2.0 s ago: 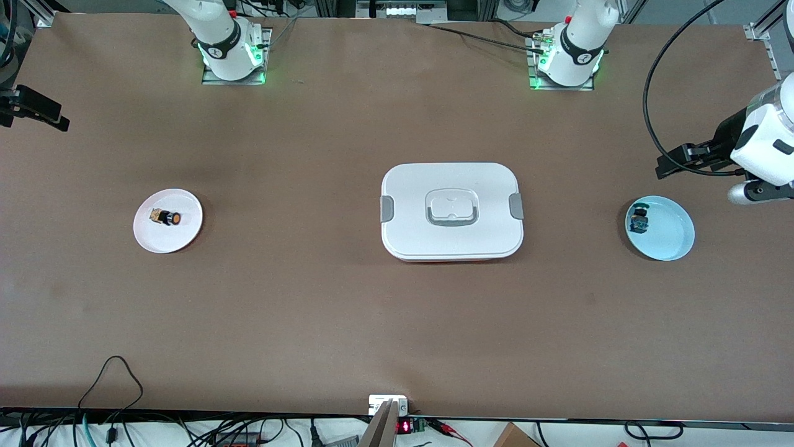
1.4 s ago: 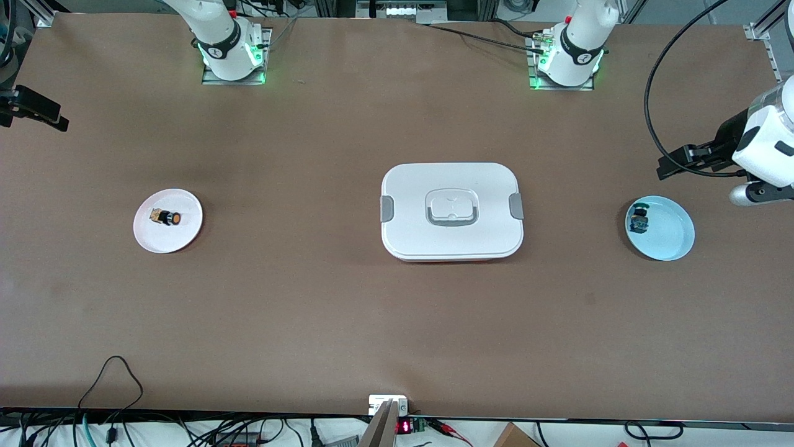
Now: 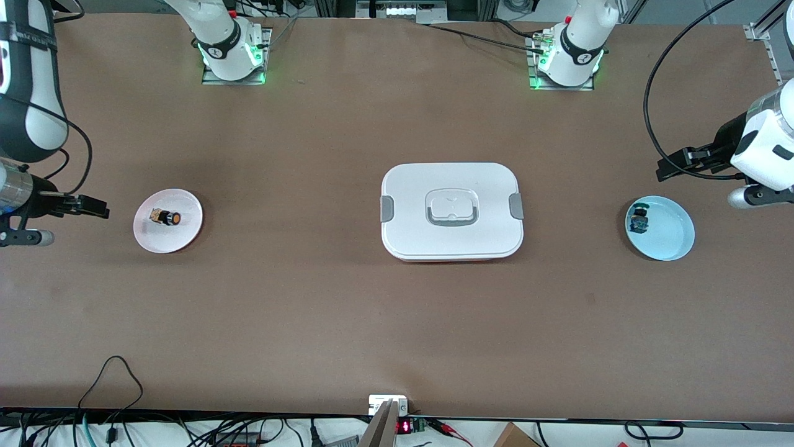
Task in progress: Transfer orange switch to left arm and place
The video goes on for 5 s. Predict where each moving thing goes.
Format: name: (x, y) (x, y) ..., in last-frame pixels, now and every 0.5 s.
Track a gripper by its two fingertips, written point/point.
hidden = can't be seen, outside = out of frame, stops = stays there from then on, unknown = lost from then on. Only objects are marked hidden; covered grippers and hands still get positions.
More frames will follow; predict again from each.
robot's right gripper: (62, 213)/(103, 215) (96, 215)/(132, 217) (123, 211)/(156, 214) (131, 210)/(163, 214) (136, 212)/(167, 216) (139, 214)/(169, 218) (146, 216)/(176, 221) (147, 216)/(177, 221) (148, 215)/(178, 220) stops

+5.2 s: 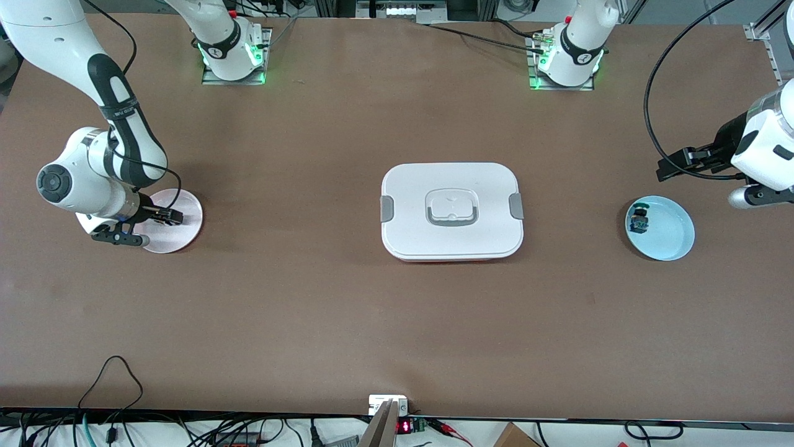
orange and black switch: (165, 217) (170, 215) (156, 211) (149, 204) (160, 188) (191, 166) (235, 156) (301, 144) (358, 149) (409, 151) (441, 153)
robot's left gripper: (660, 176)/(709, 169) (659, 176)/(708, 169) (657, 176)/(706, 169) (662, 173)/(712, 165) (657, 165)/(706, 158) (656, 163)/(705, 156) (658, 162)/(704, 155) (653, 160)/(698, 153) (644, 143)/(660, 140) (590, 163)/(584, 158) (505, 175)/(506, 173)
robot's right gripper: (155, 217)/(177, 220) (158, 215)/(181, 217) (135, 214)/(160, 213) (131, 212)/(159, 207) (134, 196)/(162, 180) (182, 182)/(201, 156) (232, 174)/(240, 140) (298, 160)/(302, 121) (363, 172)/(364, 132) (410, 176)/(411, 137) (445, 172)/(450, 134)

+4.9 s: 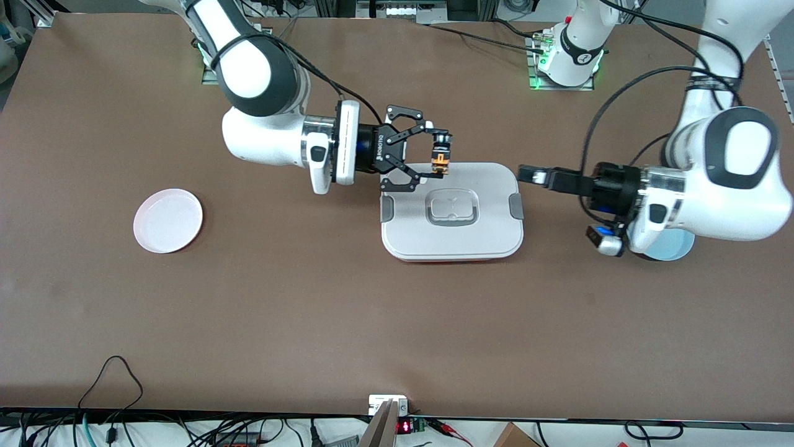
orange and black switch: (440, 153) (444, 152) (447, 151) (447, 151) (447, 151) (447, 151) (449, 154) (472, 161) (557, 174) (642, 189) (681, 217)
robot's left gripper: (515, 173)/(515, 171) (460, 180)/(466, 173) (453, 177)/(460, 167) (445, 163)/(454, 155) (436, 146)/(447, 141) (434, 145)/(440, 142) (434, 146)/(440, 143) (444, 153)/(448, 150) (527, 167)/(534, 165) (632, 181)/(649, 182) (678, 217)/(697, 218)
robot's right gripper: (442, 174)/(446, 135) (449, 172)/(453, 132) (449, 172)/(453, 133) (449, 172)/(453, 133) (449, 172)/(453, 133) (449, 172)/(453, 133) (449, 173)/(453, 133) (441, 182)/(449, 130) (408, 202)/(420, 150) (357, 214)/(364, 161) (297, 216)/(298, 166)

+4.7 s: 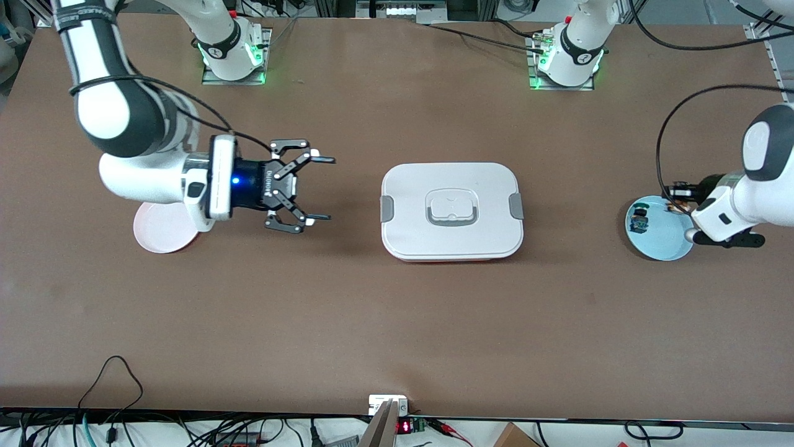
orange and black switch: (679, 197) (682, 232) (679, 239) stops
robot's left gripper: (665, 192)/(684, 193) (678, 230)/(696, 232) (672, 237)/(689, 239) (668, 237)/(685, 239) (663, 236)/(691, 241) (682, 242)/(726, 251) (701, 222)/(757, 234) (675, 204)/(732, 217) (626, 149)/(683, 157) (623, 141)/(680, 148) (622, 140)/(679, 146)
robot's right gripper: (330, 215)/(333, 163) (277, 212)/(276, 164) (253, 200)/(252, 155) (217, 198)/(228, 164) (176, 190)/(200, 172) (96, 166)/(140, 159) (17, 167)/(70, 169) (23, 148)/(72, 151) (19, 141)/(69, 144) (10, 139)/(61, 142) (22, 136)/(72, 138)

